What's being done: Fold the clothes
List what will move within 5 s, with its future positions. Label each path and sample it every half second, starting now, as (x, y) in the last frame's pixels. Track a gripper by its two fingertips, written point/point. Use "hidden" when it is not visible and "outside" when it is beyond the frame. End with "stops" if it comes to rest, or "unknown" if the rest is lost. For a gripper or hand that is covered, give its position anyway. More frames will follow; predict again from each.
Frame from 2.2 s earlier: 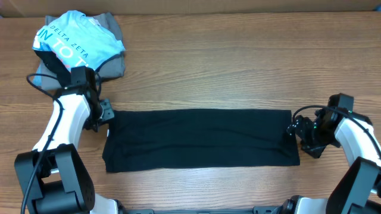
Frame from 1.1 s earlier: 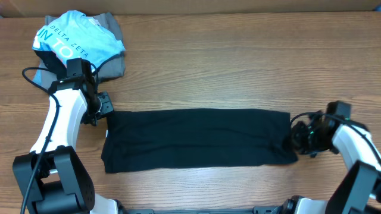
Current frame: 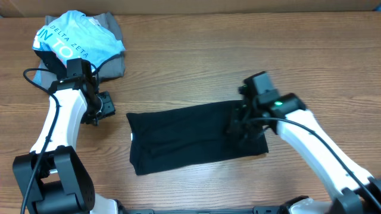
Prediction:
robot's left gripper: (99, 117)/(110, 112) (99, 117)/(111, 113) (97, 118)/(113, 112) (100, 119)/(118, 112) (101, 119)/(119, 112) (101, 119)/(119, 112) (103, 121)/(129, 113) (124, 135)/(146, 130) (142, 133)/(160, 134) (136, 138)/(156, 136) (150, 148)/(164, 148)
robot's right gripper: (228, 124)/(228, 124) (205, 130)/(205, 130) (191, 136)/(207, 138) (218, 126)/(225, 129) (211, 132)/(219, 136) (187, 106)/(198, 110) (206, 103)/(219, 109) (211, 106)/(227, 109) stops

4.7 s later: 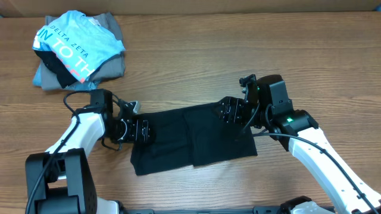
black shirt: (193, 137) (188, 142) (169, 136) (171, 127) (189, 132) (192, 135) (193, 135) (192, 134) (195, 132) stops
robot's left gripper: (136, 139)/(156, 136) (157, 154)/(158, 154) (125, 137)/(126, 136) (152, 113)/(153, 113) (186, 130)/(188, 131) (196, 135)/(204, 136) (203, 145)/(208, 146) (190, 110)/(190, 110) (221, 141)/(221, 141) (199, 119)/(205, 122) (162, 93)/(176, 96)
robot's right gripper: (212, 109)/(228, 111) (217, 107)/(232, 110) (222, 104)/(237, 108) (223, 104)/(238, 109) (224, 106)/(240, 111) (242, 105)/(258, 114) (242, 107)/(258, 116) (242, 108)/(258, 118) (243, 108)/(259, 118) (236, 112)/(254, 119) (218, 130)/(232, 129)

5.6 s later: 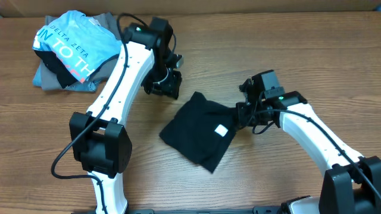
black shirt: (201, 131) (207, 130) (213, 129) (220, 129) (224, 131) (225, 131) (231, 129) (236, 128) stops
robot's left gripper: (163, 95)/(177, 98) (173, 110)/(188, 112) (186, 125)/(194, 127) (197, 132)/(203, 134) (196, 131)/(205, 134) (196, 130)/(206, 133) (193, 129)/(206, 133) (193, 129)/(206, 134) (211, 108)/(213, 109) (206, 104)/(210, 106) (181, 94)/(195, 97)
robot's right gripper: (235, 119)/(235, 119) (254, 117)/(267, 121) (231, 132)/(244, 138) (217, 152)/(230, 160) (227, 155)/(241, 163) (223, 159)/(225, 160) (247, 151)/(247, 151) (263, 145)/(276, 152) (254, 141)/(258, 143) (249, 144)/(251, 146) (254, 132)/(257, 134)

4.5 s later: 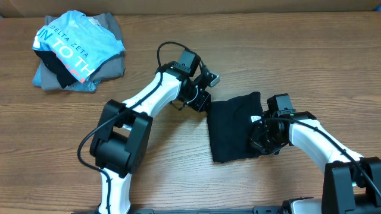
black shirt: (236, 128) (238, 129) (239, 130) (241, 131) (225, 120) (145, 62) (64, 44) (63, 47) (64, 49) (66, 50) (67, 51)
robot's left gripper: (206, 104)/(210, 106) (181, 94)/(195, 97) (205, 124)/(225, 125) (219, 129)/(234, 125) (220, 131)/(222, 130) (129, 49)/(130, 48) (45, 50)/(55, 43) (31, 69)/(49, 51) (18, 34)/(18, 34) (66, 45)/(81, 40) (28, 39)/(60, 28)
robot's right gripper: (249, 144)/(251, 146) (254, 132)/(257, 134) (250, 133)/(252, 134) (249, 134)/(251, 135) (251, 140)/(252, 140) (257, 106)/(258, 107) (257, 109)/(259, 110) (257, 112)/(259, 112) (257, 107)/(259, 108) (256, 107)/(258, 107) (262, 91)/(266, 92)

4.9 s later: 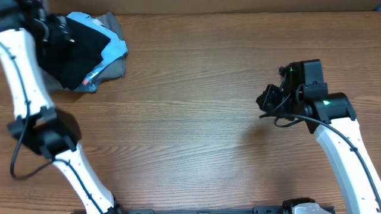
robot's left gripper: (44, 40)/(68, 32) (9, 53)/(66, 50) outside/(50, 80) outside/(50, 80) outside/(50, 80) outside/(50, 80) outside/(50, 80) outside/(50, 80) outside/(50, 80) outside/(52, 48) (71, 97)/(111, 99)
robot's right gripper: (258, 100)/(262, 101) (285, 81)/(324, 73) (286, 103)/(326, 94) (295, 98)/(337, 93) (292, 94)/(331, 91) (280, 116)/(315, 111) (270, 121)/(300, 119) stops

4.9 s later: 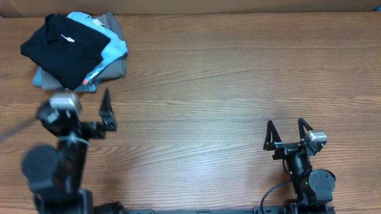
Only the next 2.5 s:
robot's left gripper: (64, 89)/(106, 90) (90, 119)/(125, 121) (96, 126)/(128, 126) stops

